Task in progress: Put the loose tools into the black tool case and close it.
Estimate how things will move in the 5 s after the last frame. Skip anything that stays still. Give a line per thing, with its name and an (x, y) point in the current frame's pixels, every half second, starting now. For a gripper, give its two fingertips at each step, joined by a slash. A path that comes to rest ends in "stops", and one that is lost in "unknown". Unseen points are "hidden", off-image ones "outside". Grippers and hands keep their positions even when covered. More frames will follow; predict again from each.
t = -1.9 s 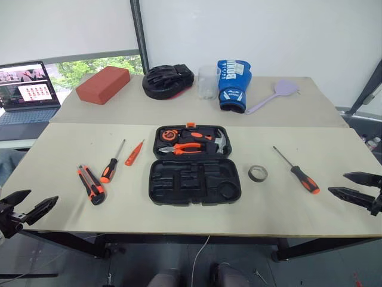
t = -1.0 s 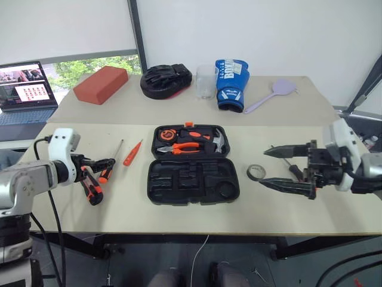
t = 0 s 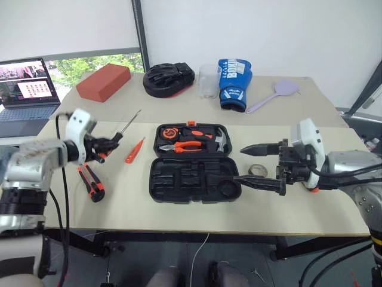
small black and orange screwdriver: (116, 139) (183, 163) (184, 162) (186, 161) (186, 161) (183, 161) (179, 161) stops
large black and orange screwdriver: (299, 172) (299, 172) (299, 172) (299, 172) (299, 172) (299, 172) (295, 169) (295, 168) (242, 136) (217, 153) (205, 164)
left gripper: (113, 142)/(119, 144) (170, 161)/(173, 167) (177, 158)/(179, 163) (183, 155)/(185, 158) (187, 157)/(188, 160) (180, 142)/(181, 149) (178, 157)/(176, 182) (178, 163)/(175, 191) (157, 164)/(158, 189) (154, 160)/(156, 186) (153, 158)/(156, 182)
right gripper: (240, 151)/(233, 178) (242, 156)/(233, 182) (243, 157)/(233, 183) (244, 159)/(233, 184) (247, 160)/(235, 184) (301, 166)/(283, 183) (316, 170)/(297, 179) (301, 172)/(292, 176) (255, 137)/(252, 145) (231, 150)/(231, 159) (217, 158)/(218, 167)

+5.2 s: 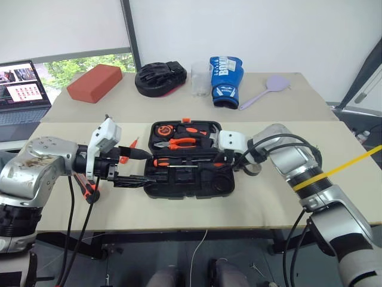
orange voltage tester pen: (133, 152) (133, 152) (133, 152) (133, 152) (133, 152) (132, 152) (132, 146) (137, 124) (181, 167) (177, 170) (174, 171)
left gripper: (153, 157)/(156, 181) (153, 155)/(157, 178) (153, 152)/(156, 176) (136, 159)/(145, 180) (86, 175)/(107, 184) (104, 152)/(122, 158) (125, 150)/(131, 154) (125, 130)/(130, 135) (163, 165)/(163, 171) (160, 167)/(159, 173) (157, 166)/(156, 175)
right gripper: (214, 160)/(215, 169) (201, 155)/(201, 161) (196, 164)/(196, 168) (194, 159)/(194, 167) (204, 151)/(201, 175) (207, 152)/(201, 176) (211, 156)/(203, 182) (220, 160)/(211, 185) (225, 161)/(215, 185) stops

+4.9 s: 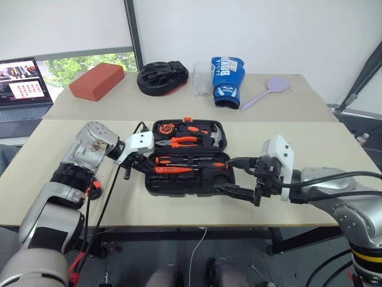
left gripper: (158, 167)/(157, 173) (163, 163)/(161, 175) (174, 167)/(172, 170) (175, 174)/(172, 176) (172, 171)/(170, 174) (171, 170)/(169, 173) (172, 170)/(170, 172) (178, 161)/(177, 163) (178, 167)/(176, 170) stops

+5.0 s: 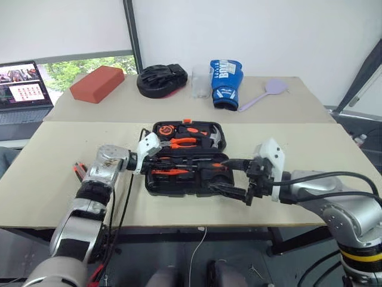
orange and black utility knife: (90, 184) (90, 184) (90, 184) (89, 182) (129, 153) (166, 172) (178, 180) (181, 183) stops
left gripper: (177, 165)/(176, 168) (138, 164)/(144, 164) (93, 168)/(108, 164) (85, 178)/(101, 176) (124, 151)/(131, 159) (160, 167)/(160, 178) (173, 173)/(170, 185) (177, 167)/(172, 185) (179, 170)/(176, 176) (178, 176)/(175, 179) (184, 161)/(181, 170)
right gripper: (220, 163)/(208, 185) (210, 157)/(200, 180) (199, 155)/(192, 179) (198, 153)/(191, 177) (206, 157)/(198, 180) (219, 163)/(208, 187) (225, 164)/(212, 186) (226, 164)/(213, 186) (224, 163)/(211, 185) (224, 163)/(211, 184) (238, 164)/(224, 183)

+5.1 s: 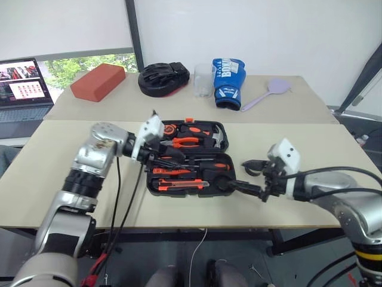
small black and orange screwdriver: (178, 161) (178, 161) (178, 161) (178, 161) (178, 161) (178, 161) (180, 161) (181, 164) (179, 174) (180, 178) (180, 178)
large black and orange screwdriver: (201, 167) (201, 167) (201, 167) (201, 167) (201, 167) (201, 167) (203, 166) (206, 168) (204, 180) (205, 185) (205, 185)
orange voltage tester pen: (171, 172) (171, 172) (171, 172) (171, 172) (171, 172) (171, 172) (174, 173) (176, 177) (171, 186) (171, 190) (171, 190)
orange and black utility knife: (180, 184) (180, 184) (180, 184) (180, 184) (180, 184) (180, 184) (183, 185) (185, 190) (179, 201) (180, 206) (180, 206)
roll of black tape: (252, 168) (252, 168) (246, 168) (223, 180) (221, 182) (221, 182) (225, 181) (229, 183) (226, 200) (227, 204) (227, 204)
black tool case: (190, 160) (190, 160) (190, 160) (190, 160) (190, 160) (190, 160) (192, 160) (194, 163) (191, 173) (192, 177) (192, 177)
left gripper: (185, 157)/(183, 168) (190, 151)/(189, 177) (184, 156)/(183, 183) (184, 160)/(182, 187) (173, 161)/(172, 183) (137, 167)/(138, 171) (148, 171)/(148, 174) (151, 174)/(150, 177) (144, 185)/(143, 188) (146, 183)/(145, 187) (150, 153)/(150, 156)
right gripper: (241, 164)/(227, 182) (252, 163)/(241, 175) (243, 167)/(239, 171) (220, 181)/(215, 189) (225, 176)/(220, 189) (236, 158)/(235, 160) (236, 159)/(235, 161) (241, 163)/(241, 165) (237, 183)/(237, 186) (241, 178)/(237, 182) (240, 151)/(229, 157)

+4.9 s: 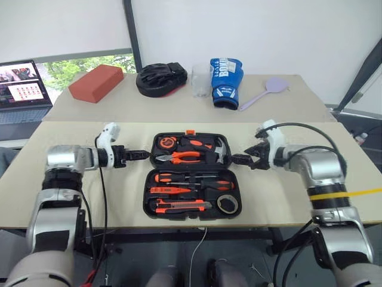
small black and orange screwdriver: (180, 178) (180, 178) (180, 168) (182, 165) hidden hidden hidden hidden hidden hidden hidden
large black and orange screwdriver: (205, 185) (205, 185) (205, 172) (206, 170) hidden hidden hidden hidden hidden hidden hidden
orange voltage tester pen: (171, 190) (171, 190) (172, 177) (174, 175) hidden hidden hidden hidden hidden hidden hidden
orange and black utility knife: (180, 206) (180, 206) (182, 188) (183, 188) hidden hidden hidden hidden hidden hidden hidden
roll of black tape: (227, 204) (227, 204) (228, 184) (227, 185) hidden hidden hidden hidden hidden hidden hidden
black tool case: (192, 177) (192, 177) (192, 157) (195, 158) (197, 168) (200, 178) (203, 175) stops
left gripper: (150, 153)/(150, 156) (152, 151)/(152, 154) (152, 141)/(152, 145) (150, 144)/(151, 148) (153, 148)/(156, 152) (167, 148)/(167, 151) (173, 167)/(172, 169) (202, 160)/(201, 161) (202, 163)/(202, 165) stops
right gripper: (244, 151)/(230, 157) (226, 151)/(224, 155) (228, 141)/(231, 149) (236, 144)/(236, 149) (239, 171)/(235, 174) (230, 204)/(229, 207) (239, 180)/(239, 182) (238, 187)/(238, 189) (235, 188)/(235, 191) (235, 184)/(235, 186) (229, 190)/(229, 192)

